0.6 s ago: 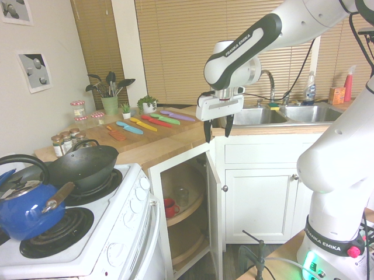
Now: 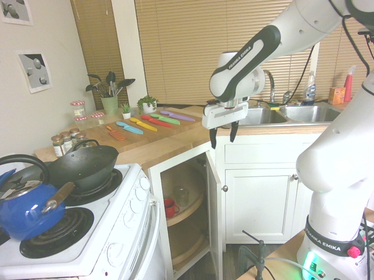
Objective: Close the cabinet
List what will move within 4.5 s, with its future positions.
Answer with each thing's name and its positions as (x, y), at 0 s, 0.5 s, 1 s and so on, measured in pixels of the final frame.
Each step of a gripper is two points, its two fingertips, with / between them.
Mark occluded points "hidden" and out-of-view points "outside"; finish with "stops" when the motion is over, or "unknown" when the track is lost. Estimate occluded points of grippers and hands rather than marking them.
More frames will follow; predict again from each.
white cabinet door: (215, 216) (215, 216) (215, 216) (215, 216) (215, 216) (215, 216) (215, 216) (214, 216) (209, 217) (204, 218)
robot gripper: (214, 149)/(232, 142) (217, 159)/(235, 153) (221, 169)/(237, 164) (224, 171)/(238, 165) (227, 171)/(236, 166) (227, 172)/(234, 167) (227, 172)/(232, 169) (225, 174)/(228, 171) (216, 178)/(218, 175) (206, 182)/(208, 179)

